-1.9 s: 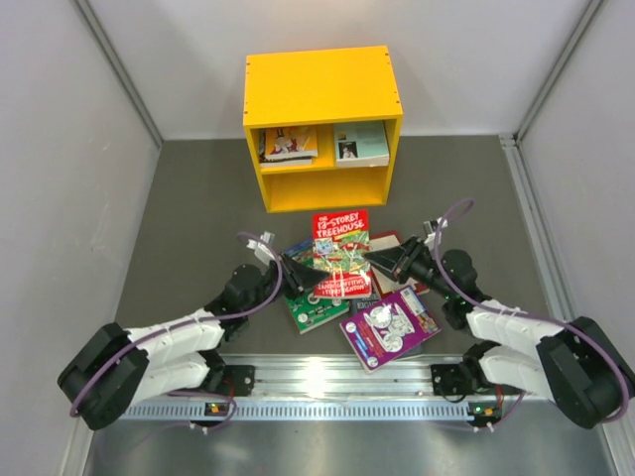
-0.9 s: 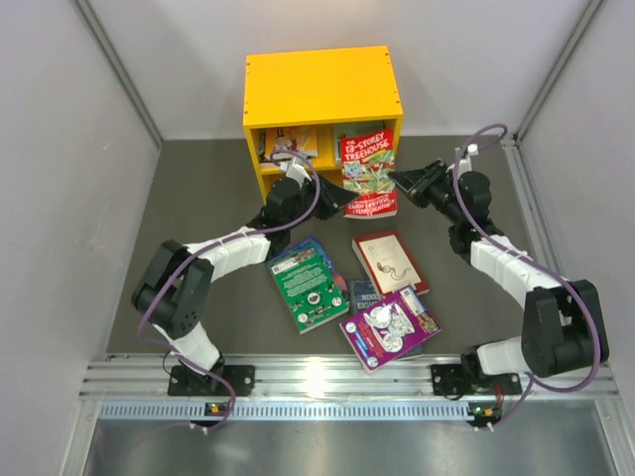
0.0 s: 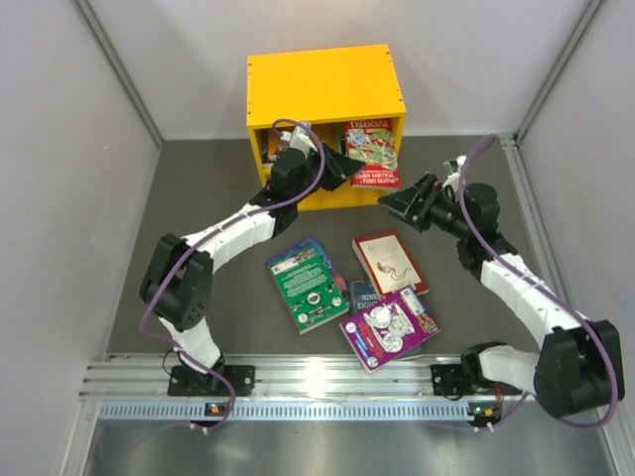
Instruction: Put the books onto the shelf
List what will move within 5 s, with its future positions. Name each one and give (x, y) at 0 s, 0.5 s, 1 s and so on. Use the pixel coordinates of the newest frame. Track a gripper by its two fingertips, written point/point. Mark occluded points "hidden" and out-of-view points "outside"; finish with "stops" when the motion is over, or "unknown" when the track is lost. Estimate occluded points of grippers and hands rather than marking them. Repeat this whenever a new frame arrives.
red Treehouse book: (372, 151) (374, 147) (376, 143) (373, 144) (375, 150) (375, 154) (372, 148) (370, 138) (368, 127) (367, 116) (368, 117)
robot's left gripper: (361, 165)/(363, 163) (364, 162)/(366, 160) (365, 158)/(367, 155) (359, 170)/(375, 152) (362, 165)/(367, 161) (363, 162)/(365, 158) (361, 160)/(363, 156) (359, 159)/(373, 139) (356, 168)/(371, 148) (353, 175)/(368, 155) (330, 195)/(347, 179)
robot's right gripper: (379, 200)/(389, 210) (380, 205)/(381, 207) (373, 184)/(373, 184) (370, 176)/(370, 177) (370, 182)/(370, 182) (376, 207)/(376, 207) (369, 198)/(369, 198) (357, 176)/(357, 176) (352, 165)/(352, 165) (365, 150)/(365, 150) (364, 152)/(364, 152)

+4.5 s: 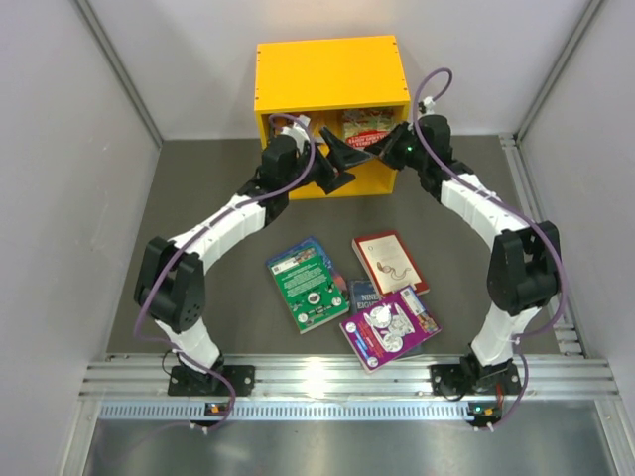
green book: (311, 290) (311, 290) (311, 290) (306, 290) (297, 290) (291, 294) (287, 295) (300, 278) (312, 262) (316, 237) (312, 204)
blue Jane Eyre book: (311, 280) (311, 280) (311, 280) (310, 279) (307, 281) (301, 292) (296, 302) stops
purple book: (390, 328) (390, 328) (390, 328) (391, 330) (394, 333) (403, 340) (412, 346) stops
dark Nineteen Eighty-Four book: (383, 319) (383, 319) (383, 319) (384, 321) (387, 323) (390, 325) stops
robot's left gripper: (353, 175)/(367, 155) (328, 196)/(345, 180) (273, 278)/(299, 263) (275, 304)/(299, 288) (284, 299)/(292, 293) (271, 290)/(279, 285) (273, 293)/(276, 291) (288, 277)/(291, 275) (291, 255)/(293, 253) (293, 250)/(294, 248) (258, 262)/(280, 249)
robot's right gripper: (365, 150)/(365, 150) (364, 154)/(364, 154) (328, 226)/(349, 228) (313, 279)/(333, 279) (314, 281)/(331, 281) (323, 333)/(340, 331) (330, 335)/(348, 332) (313, 314)/(330, 312) (319, 303)/(327, 302) (324, 285)/(324, 285) (316, 238)/(317, 240)

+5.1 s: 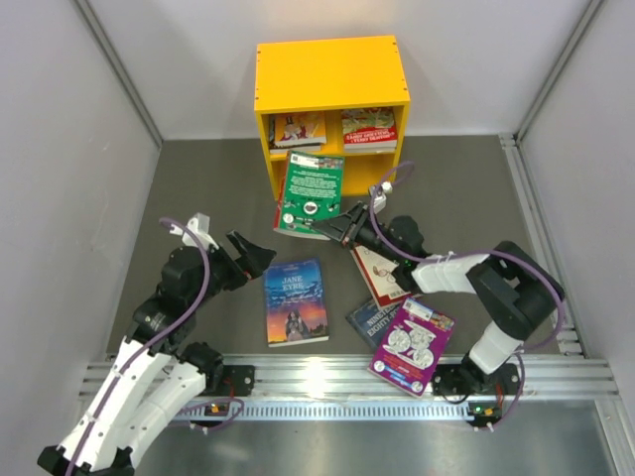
green book: (311, 194) (305, 219) (301, 183) (305, 186) (307, 185) (302, 174) stops
cream book with red border: (388, 270) (388, 270) (388, 270) (388, 270) (388, 270) (405, 280) stops
robot's left gripper: (250, 264)/(274, 252) (252, 271)/(278, 259) (267, 265)/(291, 254) (293, 247)/(311, 238) (312, 220)/(312, 220) (314, 205)/(314, 205) (293, 215)/(309, 204) (265, 246)/(289, 233) (263, 296)/(286, 283) (267, 284)/(284, 271) (274, 294)/(293, 281)
robot's right gripper: (312, 225)/(312, 226) (309, 241)/(311, 243) (296, 196)/(304, 203) (304, 206)/(317, 217) (318, 211)/(329, 223) (336, 226)/(346, 237) (342, 236)/(352, 245) (330, 263)/(348, 266) (308, 297)/(328, 296) (303, 297)/(309, 298) (314, 305)/(321, 306)

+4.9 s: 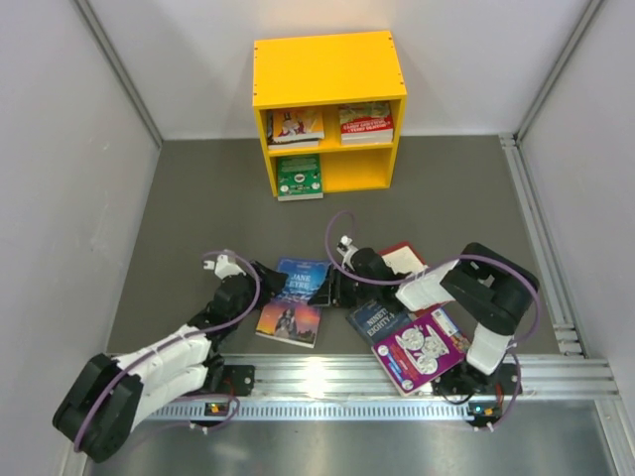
blue Jane Eyre book: (295, 301) (313, 299) (324, 302) (324, 302) (325, 301) (330, 292) (326, 247) (320, 203) (307, 193) (308, 205) (307, 208)
robot's left gripper: (271, 288)/(288, 276) (287, 307)/(305, 297) (296, 300)/(310, 289) (298, 303)/(315, 292) (312, 295)/(327, 286) (290, 292)/(310, 283) (277, 298)/(298, 288) (279, 304)/(301, 295) (280, 308)/(303, 299) (286, 305)/(308, 296) (311, 270)/(322, 267)
robot's right gripper: (309, 303)/(316, 304) (325, 283)/(331, 283) (326, 269)/(333, 269) (329, 280)/(355, 279) (329, 283)/(332, 283) (332, 275)/(336, 276) (340, 227)/(343, 229) (337, 186)/(340, 189) (322, 179)/(325, 183) (319, 189)/(331, 204) (321, 193)/(333, 207)

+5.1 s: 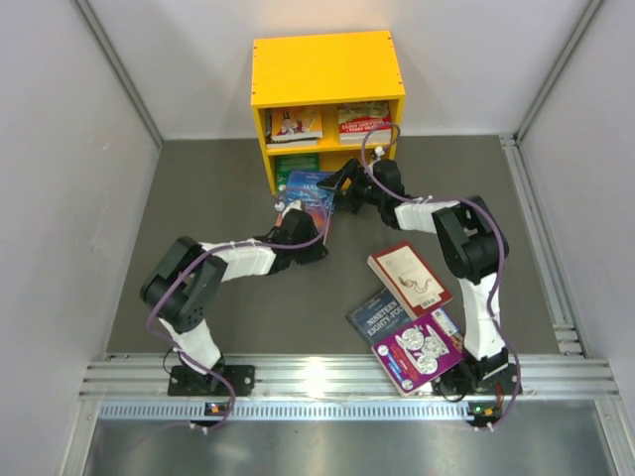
blue Jane Eyre book: (306, 206) (300, 196) (298, 190) (299, 182) (304, 171) (307, 166) (307, 165) (306, 163) stops
robot's left gripper: (319, 256)/(325, 254) (320, 239)/(321, 239) (297, 229)/(298, 229) (295, 220)/(295, 220) (293, 203)/(293, 202) (294, 196)/(294, 196) (319, 190)/(319, 190) (321, 215)/(321, 215) (315, 202)/(315, 202) (311, 197)/(311, 197) (295, 210)/(314, 201)
robot's right gripper: (318, 185)/(330, 199) (313, 187)/(325, 199) (331, 211)/(344, 220) (339, 230)/(354, 238) (342, 235)/(356, 242) (341, 229)/(356, 236) (348, 238)/(363, 246) (368, 232)/(384, 240) (383, 232)/(398, 241) (389, 233)/(404, 242) (403, 237)/(426, 248)

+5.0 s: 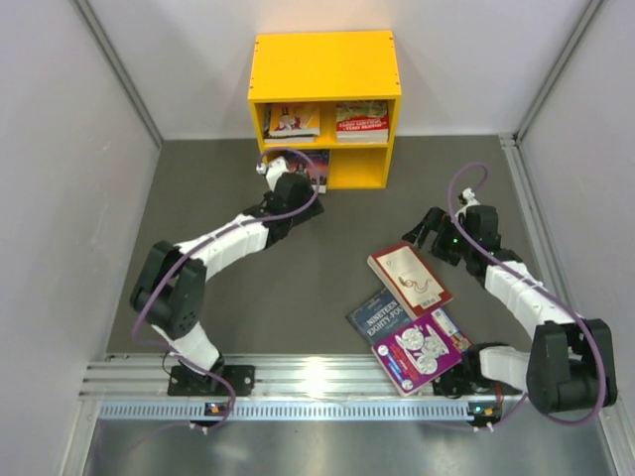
cream book with red border: (410, 280) (410, 280) (414, 278) (395, 260) (376, 243) (380, 253) (368, 238) (362, 214) (363, 197) (364, 182) (362, 182)
robot's left gripper: (298, 214)/(319, 204) (356, 278)/(384, 270) (387, 274)/(399, 269) (360, 251)/(363, 249) (357, 235)/(359, 233) (362, 249)/(363, 247) (344, 235)/(359, 224) (316, 233)/(334, 224) (315, 248)/(333, 240) (318, 254)/(334, 246) (322, 244)/(337, 238)
robot's right gripper: (405, 238)/(429, 250) (413, 251)/(438, 268) (410, 250)/(434, 268) (410, 259)/(433, 276) (398, 259)/(418, 277) (400, 256)/(401, 257) (386, 241)/(387, 243) (372, 197)/(373, 199) (377, 194)/(378, 196) (383, 181)/(384, 183) (376, 185)/(377, 187)

